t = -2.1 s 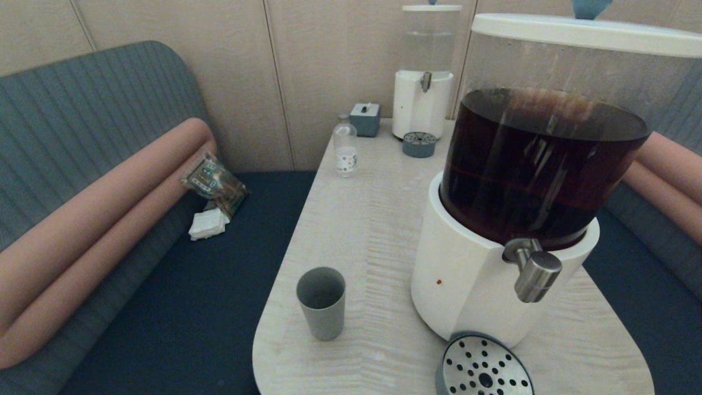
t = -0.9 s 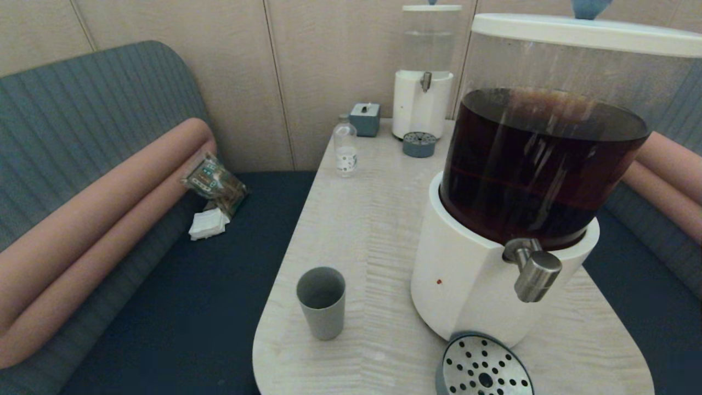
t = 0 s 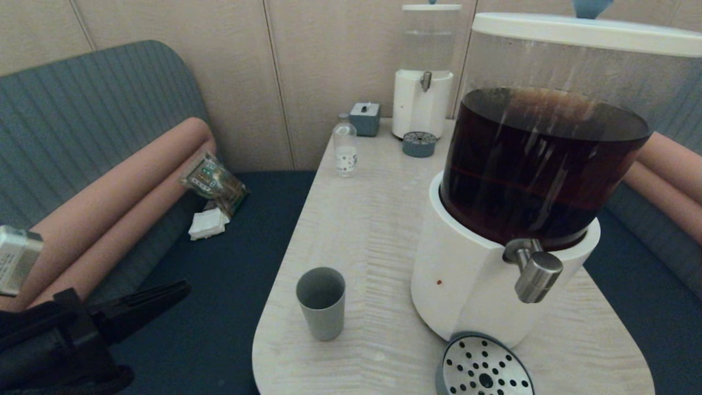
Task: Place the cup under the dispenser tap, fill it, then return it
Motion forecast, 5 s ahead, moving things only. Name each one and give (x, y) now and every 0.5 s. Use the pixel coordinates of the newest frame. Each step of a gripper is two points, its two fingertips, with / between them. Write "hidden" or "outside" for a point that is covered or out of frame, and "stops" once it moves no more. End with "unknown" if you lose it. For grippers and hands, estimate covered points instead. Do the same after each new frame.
robot's left gripper: (183, 281)/(184, 281) (211, 281)/(211, 281) (223, 307)/(224, 308) (242, 312)/(243, 313) (245, 316)/(251, 327) (248, 307)/(261, 342) (267, 295)/(280, 342) (282, 289)/(295, 334) (299, 285)/(311, 330) (310, 281)/(323, 326) (321, 280)/(334, 325)

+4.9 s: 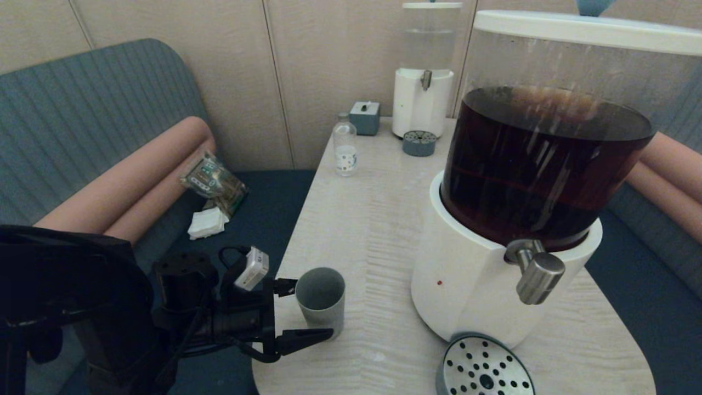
gray cup: (322, 303) (321, 301) (320, 299) (294, 313) (263, 329) (250, 339) (307, 320) (364, 303) (408, 321) (452, 339) (468, 339)
robot's left gripper: (319, 282)/(331, 327) (325, 278)/(340, 320) (327, 282)/(338, 310) (325, 286)/(335, 312) (303, 294)/(313, 333) (257, 308)/(264, 368) (288, 270)/(293, 324) (386, 280)/(396, 333) (430, 300)/(444, 351) (460, 313)/(476, 363) (472, 313)/(491, 359)

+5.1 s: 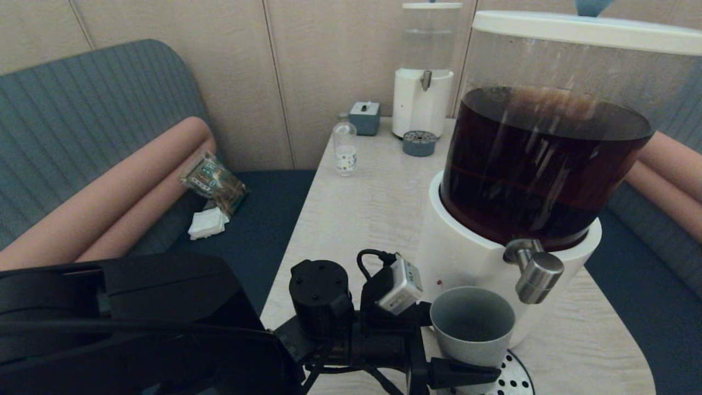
gray cup: (472, 339) (475, 340) (478, 337) (478, 339) (478, 339) (478, 339) (479, 339) (479, 339) (483, 342) (492, 346) (490, 346)

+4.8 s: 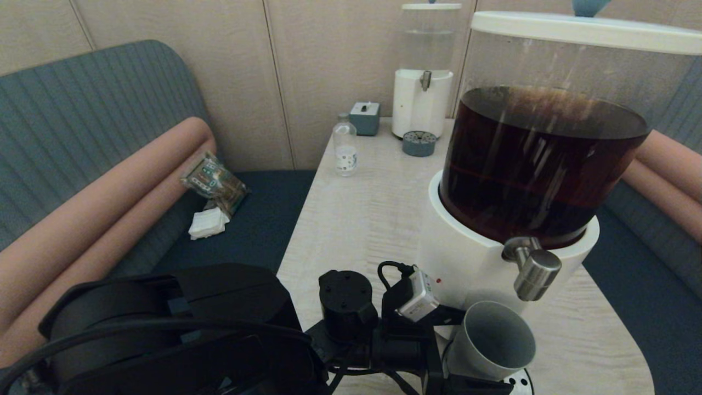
robot's left gripper: (473, 308)/(500, 369) (467, 310)/(496, 373) (462, 311)/(492, 379) (448, 326)/outside (439, 330)/outside (444, 346)/(458, 388) (455, 357)/(456, 358) (457, 357)/(457, 359) (458, 357)/(459, 358) (458, 359)/(459, 361) (461, 362)/(461, 364)

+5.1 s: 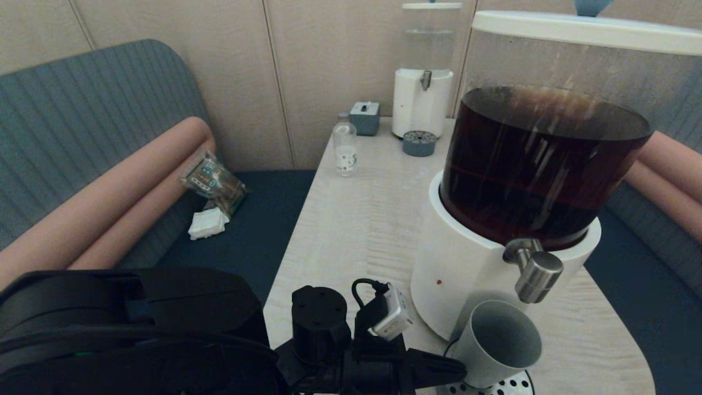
robot's left gripper: (461, 363)/(461, 364) (456, 370)/(456, 371) (420, 323)/(421, 324) (170, 113)/(171, 112) outside outside outside outside outside outside outside

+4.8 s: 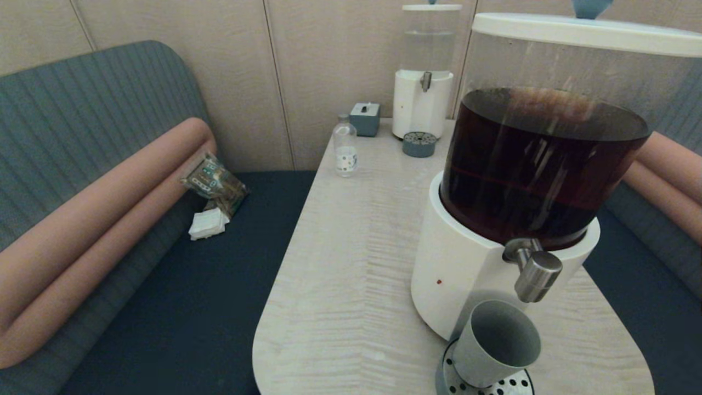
robot's right gripper: outside outside outside outside outside outside outside outside (645, 255)/(645, 254) (631, 250)/(631, 249) (587, 245)/(588, 244)

